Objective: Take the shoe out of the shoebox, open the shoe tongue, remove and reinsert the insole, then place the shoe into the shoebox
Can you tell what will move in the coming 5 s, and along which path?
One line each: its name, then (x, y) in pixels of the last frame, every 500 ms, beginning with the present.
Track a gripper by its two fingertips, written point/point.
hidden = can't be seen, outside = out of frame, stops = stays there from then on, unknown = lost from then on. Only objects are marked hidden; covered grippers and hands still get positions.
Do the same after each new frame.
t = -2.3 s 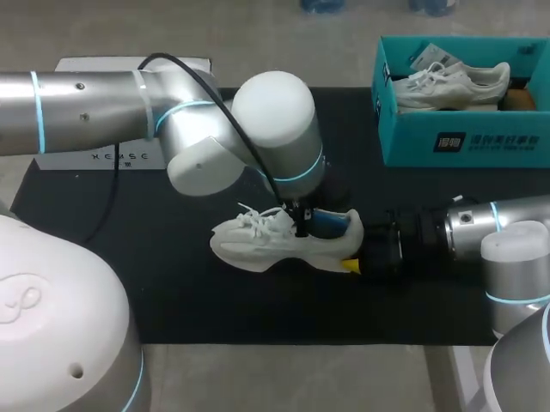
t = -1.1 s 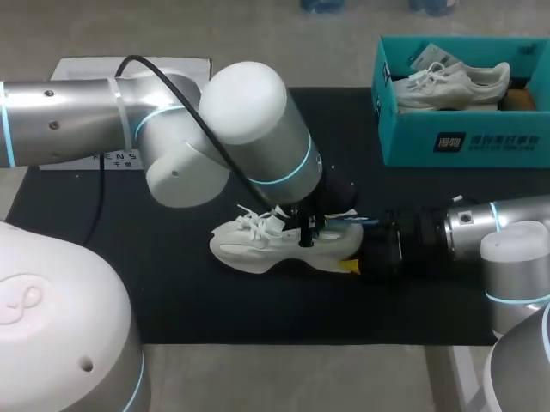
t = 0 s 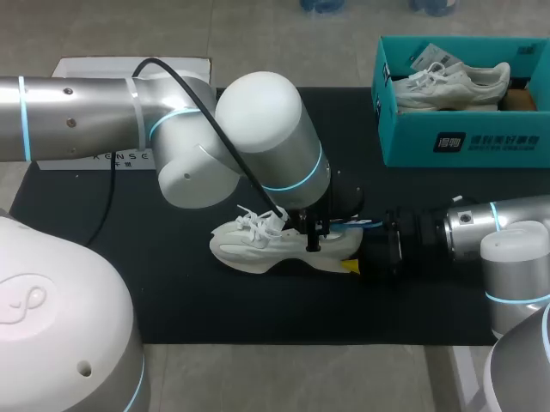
blue and black insole: (315, 229) (319, 227) (332, 197) (332, 120) (316, 82) (306, 74) (286, 36) (295, 30) (294, 26) stops
robot's left gripper: (325, 224)/(326, 230) (329, 228)/(329, 230) (344, 194)/(345, 195) (339, 101)/(339, 101) (320, 62)/(320, 63) (309, 49)/(309, 49) outside outside outside stops
robot's right gripper: (341, 265)/(341, 235) (341, 265)/(341, 235) (341, 265)/(341, 235) (341, 265)/(341, 235) (341, 265)/(341, 235) (341, 265)/(341, 235) (341, 265)/(341, 235) (341, 265)/(341, 235) (341, 265)/(341, 235) (343, 267)/(343, 232) (368, 266)/(367, 231)

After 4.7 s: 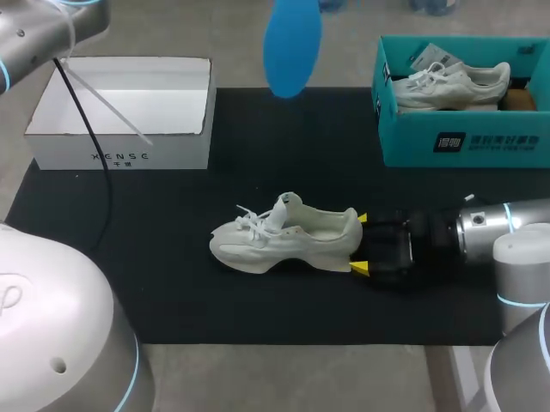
robot's right gripper: (350, 266)/(350, 230) (379, 258)/(378, 224) (383, 236)/(382, 200) (382, 224)/(379, 188) (380, 221)/(375, 185) (374, 223)/(371, 187) (374, 223)/(372, 187) (356, 208)/(356, 174) (325, 218)/(329, 185) (328, 237)/(331, 204) (324, 234)/(325, 217)

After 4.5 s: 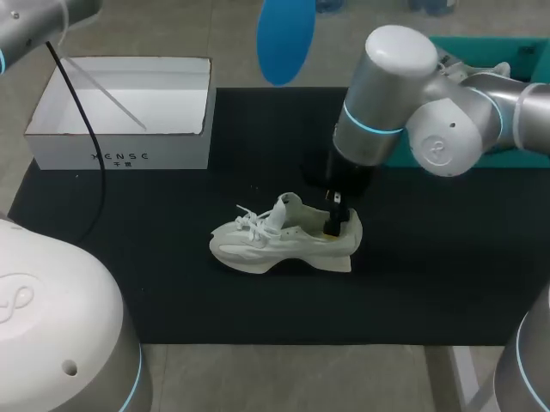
white sneaker: (288, 239) (290, 237) (292, 235) (311, 209) (321, 194) (325, 187) (341, 181) (345, 178) (344, 180) (342, 190) (339, 200)
robot's right gripper: (328, 237)/(331, 204) (324, 234)/(325, 217) (323, 224)/(323, 222) (347, 188)/(347, 187) (359, 174)/(359, 172) (362, 173)/(362, 171) (382, 182)/(383, 181) (382, 184)/(384, 184) (385, 184)/(387, 184) (378, 193)/(381, 193) (366, 214)/(368, 214)

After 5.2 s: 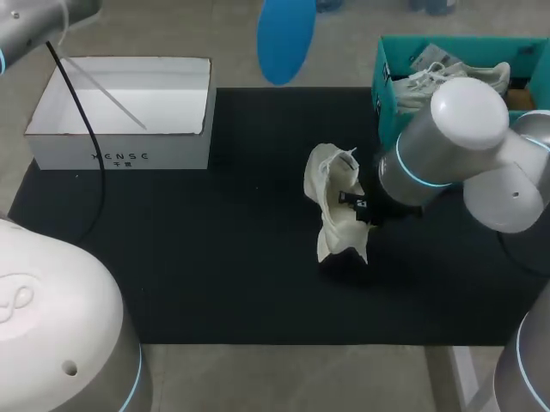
white sneaker: (338, 204) (335, 211) (332, 218) stops
robot's right gripper: (360, 225)/(363, 225) (353, 240)/(355, 240) (327, 205)/(359, 210) (336, 184)/(377, 189) (337, 183)/(378, 189) (337, 161)/(370, 184) (345, 136)/(363, 173) (344, 127)/(343, 170) (348, 122)/(333, 165) (340, 108)/(330, 155) (330, 99)/(326, 146)

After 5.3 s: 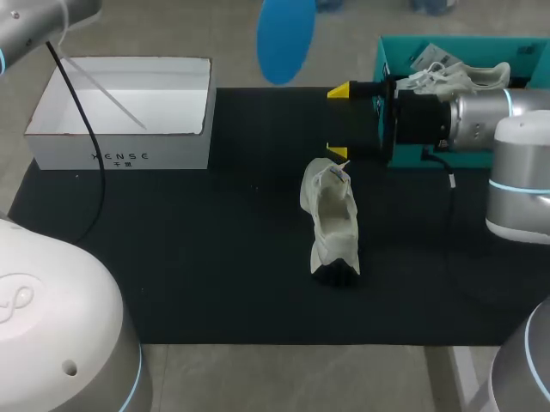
blue and black insole: (288, 15) (288, 15) (281, 11) (257, 22) (231, 57) (231, 75) (231, 75) (231, 73) (220, 76) (221, 96) (260, 122)
robot's left gripper: outside outside outside outside (215, 54)/(215, 54) (219, 70)/(219, 71) (219, 71)/(219, 71) (219, 71)/(219, 71) (207, 69)/(207, 69) (207, 97)/(207, 98) (252, 127)/(251, 127)

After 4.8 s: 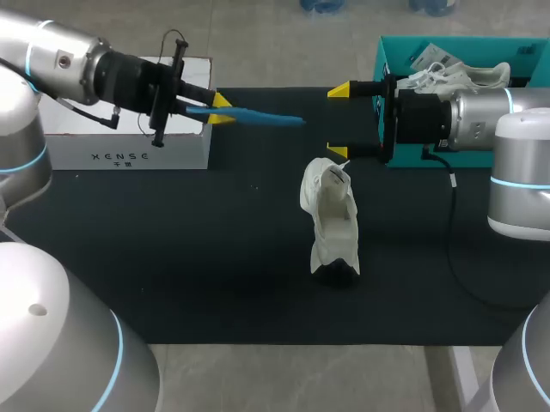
blue and black insole: (246, 116) (280, 132) (294, 158) (309, 154) (318, 143) (319, 141) (321, 138) (323, 137) (326, 142) (325, 148) (321, 153)
robot's left gripper: (237, 116)/(237, 117) (272, 130)/(272, 131) (284, 155)/(284, 156) (302, 151)/(302, 151) (314, 140)/(314, 140) (309, 139)/(309, 140) (315, 138)/(315, 138) (314, 137)/(313, 138) (311, 126)/(299, 153) (288, 82)/(260, 125) (298, 71)/(258, 100)
robot's right gripper: (327, 96)/(326, 142) (327, 96)/(326, 142) (327, 96)/(326, 142) (327, 96)/(326, 142) (327, 96)/(326, 142) (327, 96)/(326, 142) (327, 111)/(327, 127) (327, 118)/(326, 121) (329, 117)/(329, 120) (329, 126)/(329, 129) (320, 131)/(321, 134)

